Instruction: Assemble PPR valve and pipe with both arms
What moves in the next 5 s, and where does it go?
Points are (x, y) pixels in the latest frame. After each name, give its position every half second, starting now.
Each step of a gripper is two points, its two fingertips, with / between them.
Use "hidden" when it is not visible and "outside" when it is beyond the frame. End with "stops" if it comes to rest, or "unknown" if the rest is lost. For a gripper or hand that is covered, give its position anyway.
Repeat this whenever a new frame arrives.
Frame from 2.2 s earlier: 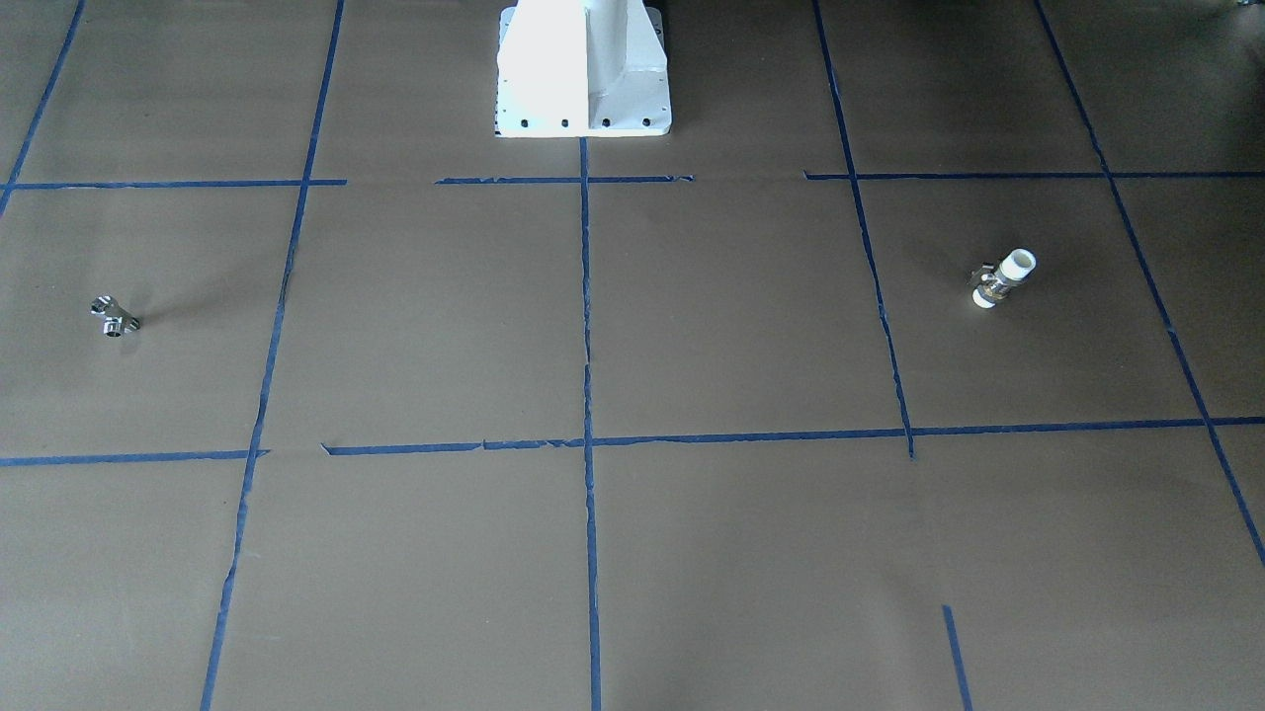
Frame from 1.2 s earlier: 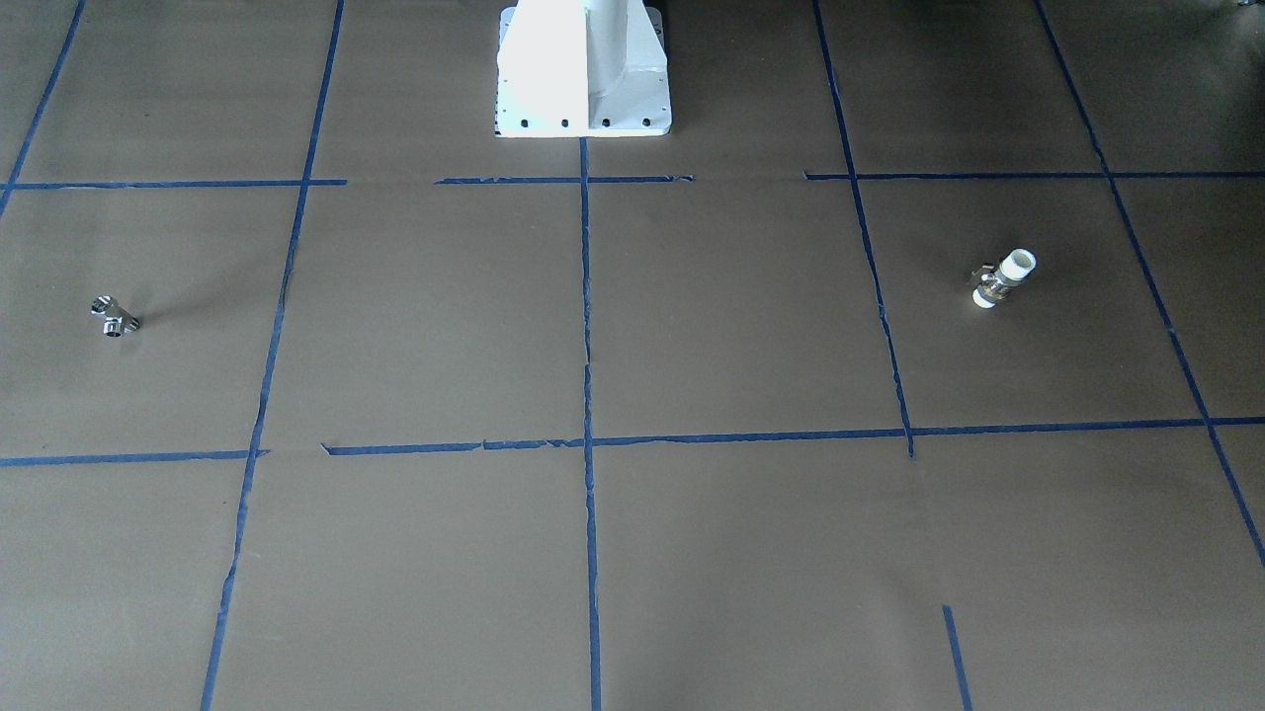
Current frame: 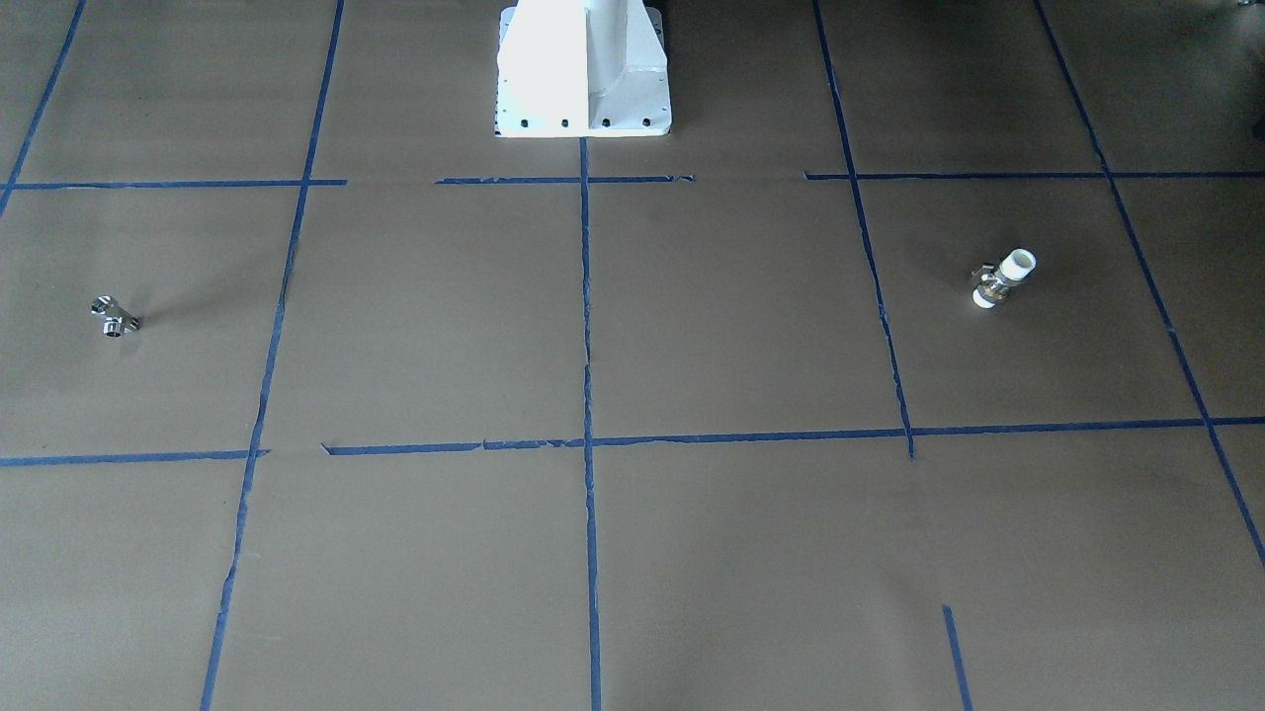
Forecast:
white PPR valve: (1002, 278) (1002, 278) (1002, 278) (1002, 278) (1002, 278) (1002, 278) (1001, 279) (999, 280) (940, 284) (810, 285) (624, 280)
robot's left gripper: outside/(1254, 139) (1242, 192)/(1175, 172) (1144, 229)/(1078, 213) (1090, 247)/(1022, 234) (1055, 260)/(989, 246) (1049, 270)/(988, 258) (1035, 272)/(996, 264) (1026, 274)/(999, 268) (1001, 279)/(975, 274) (817, 270)/(791, 267) (635, 267)/(608, 266)

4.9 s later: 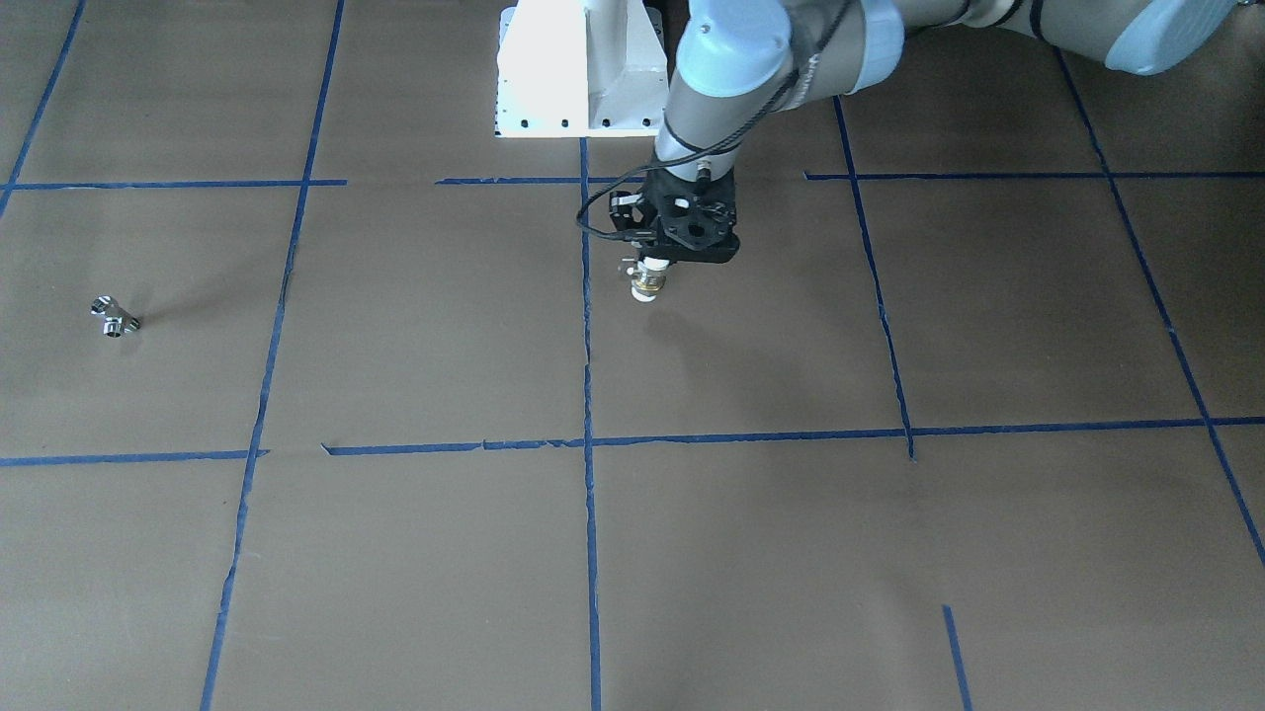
white PPR valve: (648, 277) (587, 287) stops
robot's left gripper: (676, 261)/(648, 260) (595, 275)/(567, 275) (596, 281)/(569, 281) (599, 282)/(572, 283) (608, 281)/(562, 281) (612, 268)/(548, 267) (636, 244)/(571, 239) (664, 226)/(598, 219) stops
robot's right gripper: outside outside outside outside outside outside (33, 253)/outside (128, 295)/(51, 308) (134, 310)/(58, 319) (136, 312)/(62, 320) (125, 318)/(91, 322)

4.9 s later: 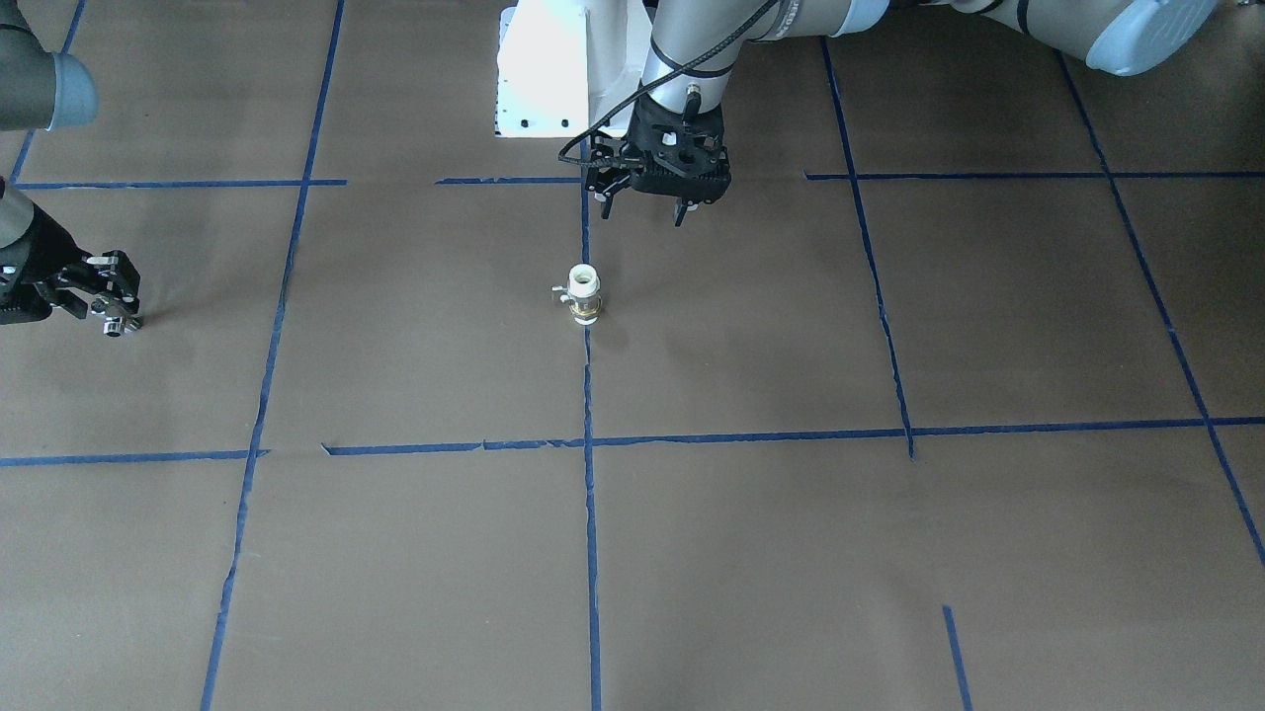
chrome pipe fitting: (115, 316) (173, 303) (230, 290) (375, 281) (520, 272) (576, 266) stops
robot's left gripper: (671, 226)/(606, 219) (672, 223)/(606, 215) (701, 198)/(634, 188) (741, 179)/(676, 169) (754, 180)/(690, 171) stops
robot's right gripper: (130, 316)/(82, 321) (128, 314)/(105, 317) (235, 288)/(213, 291) (449, 249)/(428, 250) (572, 262)/(550, 258) (597, 262)/(576, 257) (595, 262)/(574, 257) (592, 263)/(571, 258) (589, 265)/(568, 260) (592, 266)/(568, 260) (607, 267)/(559, 256)

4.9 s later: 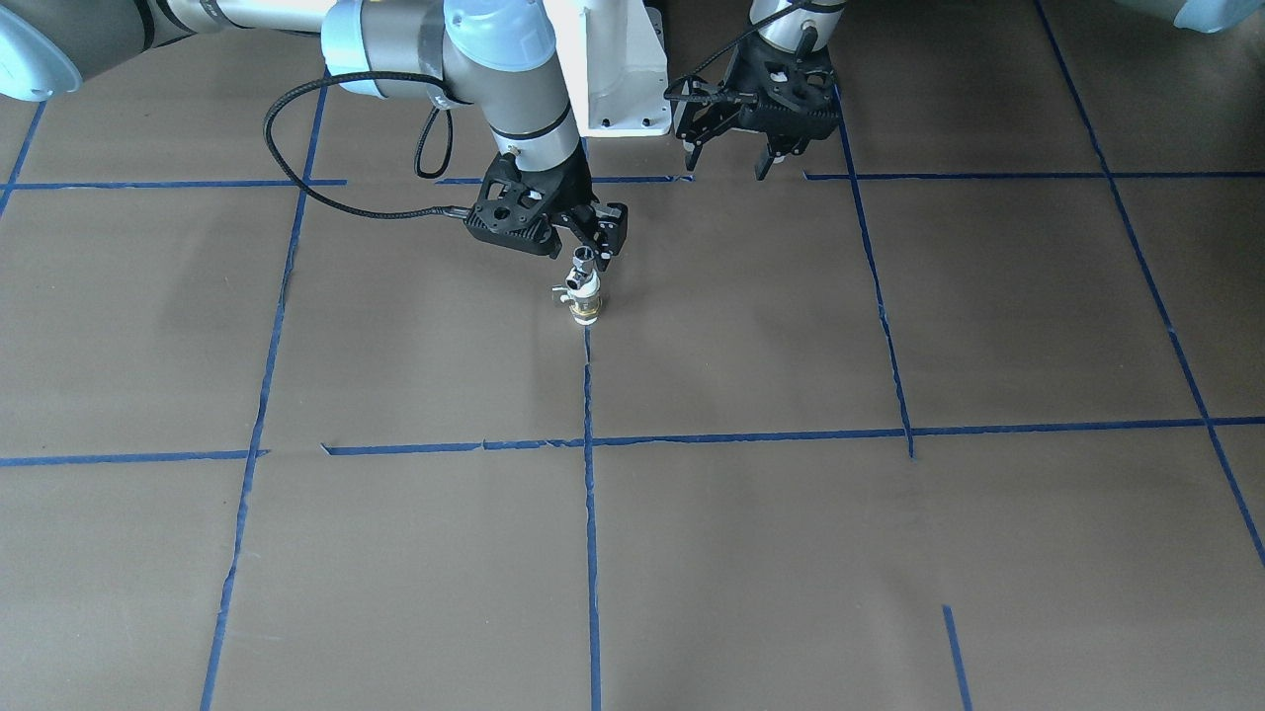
robot's left gripper: (754, 180)/(690, 171) (758, 181)/(694, 172) (809, 180)/(745, 175) (911, 191)/(837, 182) (1095, 254)/(1009, 238) outside/(1216, 263) outside outside outside outside outside
robot's right gripper: (604, 268)/(560, 257) (611, 248)/(541, 236) (465, 221)/(396, 215) (265, 260)/(183, 259) (19, 305)/outside outside outside outside outside outside outside

